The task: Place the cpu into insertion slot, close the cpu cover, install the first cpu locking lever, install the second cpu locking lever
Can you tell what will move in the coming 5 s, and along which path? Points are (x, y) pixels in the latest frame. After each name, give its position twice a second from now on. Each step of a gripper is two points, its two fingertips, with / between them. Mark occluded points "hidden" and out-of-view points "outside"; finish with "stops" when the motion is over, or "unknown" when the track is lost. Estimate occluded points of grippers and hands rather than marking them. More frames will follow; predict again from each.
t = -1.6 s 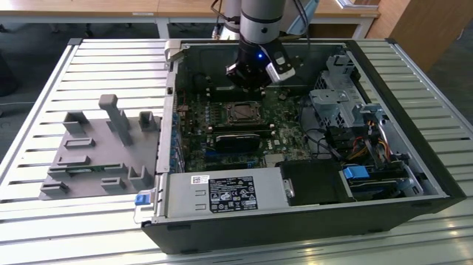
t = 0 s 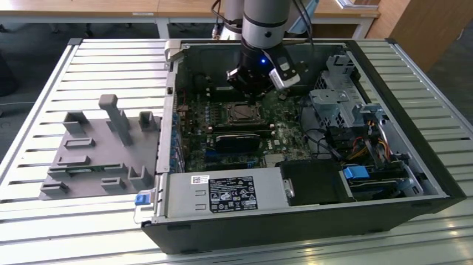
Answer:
gripper: (251, 107)/(251, 107) (251, 109)/(250, 109) (251, 108)/(251, 108) (251, 108)/(251, 108) (252, 111)/(252, 111) (252, 114)/(252, 114) (252, 117)/(252, 117) (250, 118)/(250, 118) (244, 119)/(244, 119) (241, 120)/(241, 120) (240, 121)/(240, 121)

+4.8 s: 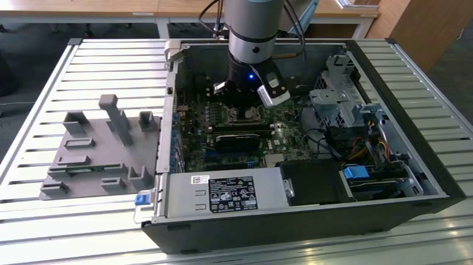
gripper: (241, 121)/(240, 121) (239, 121)/(239, 121) (236, 122)/(235, 122) (235, 123)/(235, 123) (234, 124)/(234, 124) (233, 125)/(233, 125) (231, 126)/(231, 126) stops

